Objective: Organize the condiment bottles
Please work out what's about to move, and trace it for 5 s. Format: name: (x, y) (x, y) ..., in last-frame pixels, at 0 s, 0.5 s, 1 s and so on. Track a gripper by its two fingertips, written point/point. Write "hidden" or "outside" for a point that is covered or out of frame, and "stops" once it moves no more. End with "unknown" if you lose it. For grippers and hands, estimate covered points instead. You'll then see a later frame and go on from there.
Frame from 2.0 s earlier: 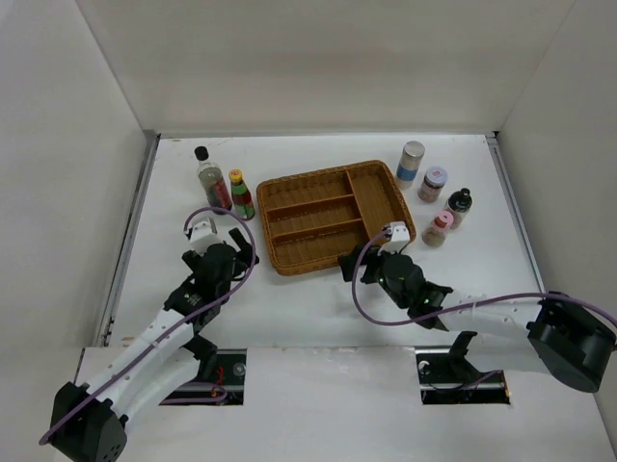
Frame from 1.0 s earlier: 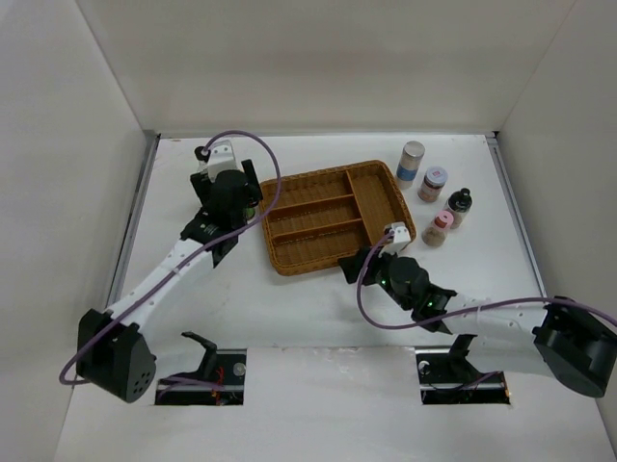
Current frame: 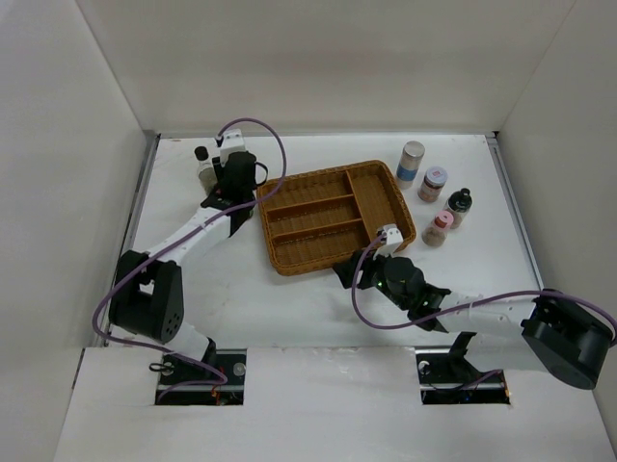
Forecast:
red sauce bottle with yellow cap: (241, 195) hidden hidden hidden (278, 185) (278, 185) (278, 185) (278, 185) (278, 185) (278, 185) hidden
tall clear bottle with red label: (213, 183) (213, 183) (213, 183) (213, 183) (213, 183) (213, 183) (213, 183) (223, 184) (250, 188) (271, 192) (282, 194)
robot's left gripper: (231, 175)/(242, 173) (247, 143)/(259, 141) (271, 152)/(282, 152) (269, 166)/(282, 165) (236, 157)/(270, 150) (194, 166)/(220, 156) (196, 159)/(212, 153) (202, 158)/(213, 155) (224, 152)/(237, 151) (268, 165)/(279, 166) (275, 161)/(287, 161)
robot's right gripper: (333, 265)/(353, 260) (333, 265)/(353, 260) (336, 261)/(357, 256) (337, 261)/(358, 256) (337, 261)/(357, 256) (336, 261)/(357, 257) (335, 264)/(357, 259) (335, 264)/(356, 259) (338, 259)/(360, 254) stops

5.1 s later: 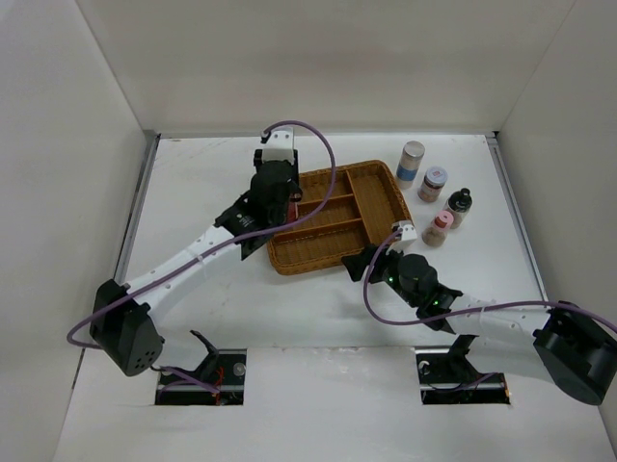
pink-capped spice jar: (438, 229) (438, 229) (438, 229) (438, 229) hidden (437, 229) (431, 226) (346, 235) (292, 242) hidden (286, 247)
robot's left gripper: (277, 163)/(288, 164) (279, 181)/(290, 182) (268, 184)/(298, 185) (240, 191)/(280, 187) (204, 244)/(234, 226) (202, 260)/(225, 238) (212, 264)/(236, 243) (201, 263)/(224, 240) stops
robot's right gripper: (343, 257)/(364, 253) (343, 257)/(364, 253) (343, 257)/(365, 253) (351, 254)/(360, 253) (401, 193)/(429, 202) (433, 208)/(463, 223) (436, 207)/(452, 215) (345, 202)/(363, 201) (283, 234)/(300, 229) (270, 245)/(297, 234) (425, 177)/(457, 192)

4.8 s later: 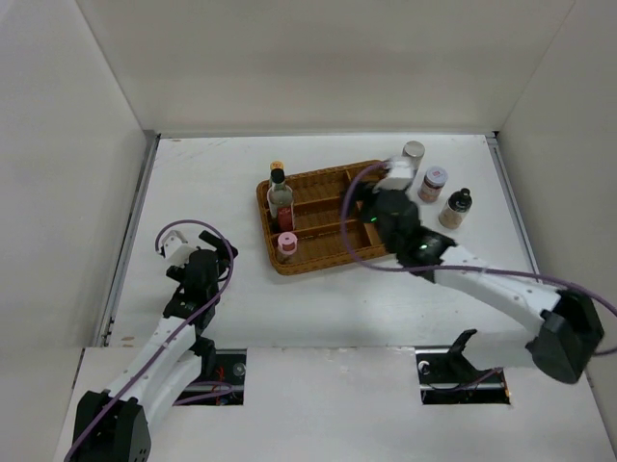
black-capped spice jar: (456, 209) (456, 209) (456, 209) hidden (310, 242) stops
short jar with white lid: (433, 184) (433, 184) (433, 184) (433, 184) (433, 184) (433, 184) hidden (433, 184) (433, 184) (431, 187) (410, 208)
robot's right gripper: (341, 193)/(373, 193) (451, 193)/(480, 210) (451, 196)/(471, 207) (383, 191)/(408, 194) (300, 233)/(323, 227) (296, 238)/(323, 232) (349, 191)/(381, 193) (434, 174)/(462, 188) (425, 171)/(450, 181) (428, 170)/(447, 178) (403, 183)/(425, 189)

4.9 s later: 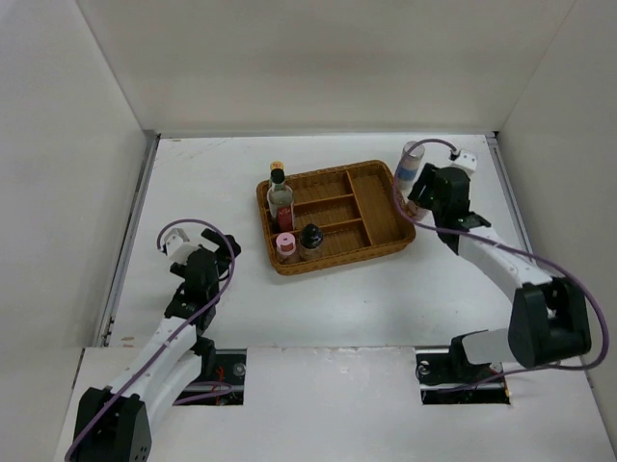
short jar with white lid: (419, 204) (363, 226) (335, 238) stops
blue-labelled shaker with silver lid: (409, 165) (409, 165) (409, 165) (409, 165) (409, 165) (409, 165) (411, 165) (419, 167) (387, 211) (382, 219) (384, 221)
robot's right gripper: (415, 184)/(436, 192) (335, 223)/(356, 221) (320, 228)/(343, 225) (353, 199)/(380, 202) (414, 146)/(444, 156) (404, 147)/(430, 152) (408, 147)/(427, 151) (419, 141)/(441, 147) (380, 197)/(402, 198) (376, 200)/(398, 201) (378, 202)/(400, 203)

